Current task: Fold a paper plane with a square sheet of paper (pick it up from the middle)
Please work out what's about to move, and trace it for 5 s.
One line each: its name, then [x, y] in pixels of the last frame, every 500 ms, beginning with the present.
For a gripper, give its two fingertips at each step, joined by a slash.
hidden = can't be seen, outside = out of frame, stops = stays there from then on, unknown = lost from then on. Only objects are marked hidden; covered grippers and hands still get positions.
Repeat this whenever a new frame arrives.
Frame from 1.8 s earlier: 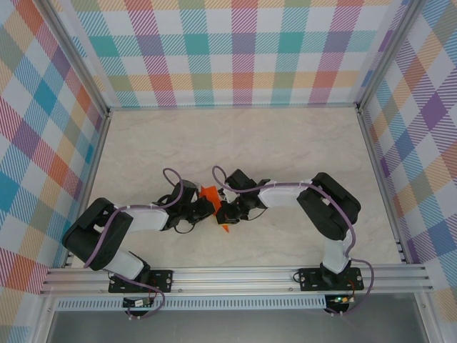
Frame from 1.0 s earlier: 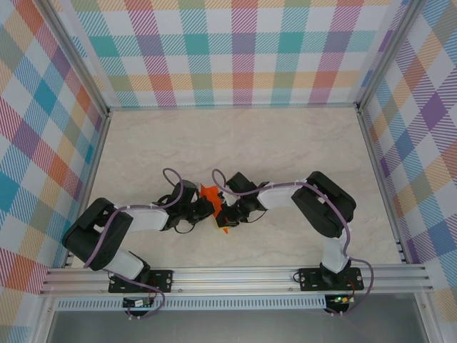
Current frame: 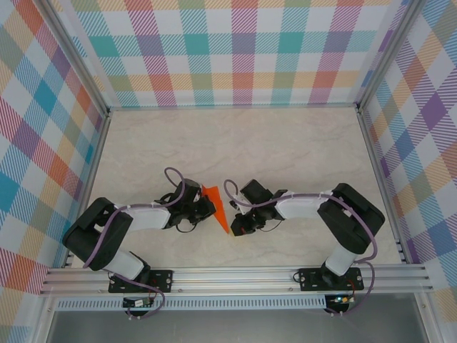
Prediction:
robot's left gripper: [214, 210]/[214, 210] [214, 209]/[214, 209] [214, 208]/[215, 208] [213, 204]/[214, 204] [213, 203]/[214, 203] [206, 197]/[207, 197] [194, 185]/[195, 184] [219, 205]/[219, 205] [229, 214]/[229, 214] [218, 205]/[218, 205] [205, 196]/[205, 196]
robot's right gripper: [233, 234]/[233, 234] [221, 220]/[221, 220] [222, 222]/[222, 222] [227, 225]/[227, 225] [230, 225]/[230, 224] [232, 224]/[232, 224] [233, 226]/[234, 226] stops

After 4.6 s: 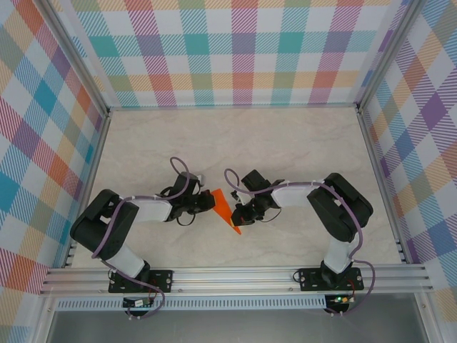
orange paper plane: [220, 207] [221, 207] [223, 207] [223, 207] [223, 207] [224, 207] [225, 208] [228, 207] [231, 205] stops
robot's left gripper: [213, 202]/[213, 202] [202, 195]/[202, 195] [177, 189]/[189, 182] [184, 200]/[208, 192] [213, 206]/[232, 201] [217, 212]/[230, 207] [219, 211]/[222, 210] [231, 188]/[231, 188] [231, 203]/[231, 203] [224, 205]/[224, 205] [223, 205]/[223, 205]
robot's right gripper: [235, 227]/[235, 227] [235, 227]/[235, 227] [230, 214]/[241, 213] [245, 196]/[267, 198] [266, 194]/[289, 202] [267, 194]/[289, 202] [266, 197]/[288, 205] [262, 190]/[281, 198] [249, 196]/[260, 199] [235, 207]/[244, 207] [234, 211]/[247, 211]

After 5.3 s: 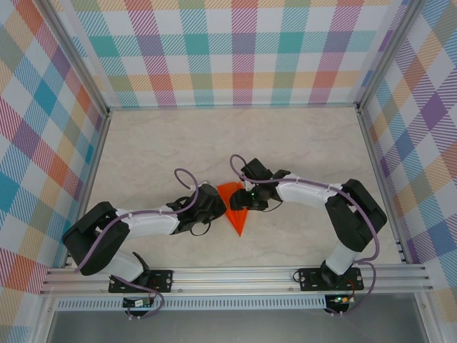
orange paper plane: [233, 203] [233, 203] [233, 203] [236, 203] [241, 202] [238, 187] [237, 179] [237, 172] [236, 166] stops
robot's left gripper: [223, 206]/[223, 206] [222, 207]/[222, 207] [222, 207]/[223, 206] [199, 204]/[217, 194] [180, 211]/[203, 200] [177, 211]/[200, 200] [173, 212]/[197, 202] [171, 213]/[195, 202] [156, 182]/[182, 172] [122, 189]/[148, 179] [131, 183]/[156, 177]
robot's right gripper: [233, 208]/[246, 207] [230, 214]/[243, 214] [231, 217]/[242, 217] [242, 213]/[244, 212] [243, 210]/[247, 209] [241, 197]/[243, 197] [240, 172]/[241, 172] [238, 174]/[242, 174] [239, 142]/[259, 144] [305, 165]/[331, 170] [307, 165]/[333, 168]

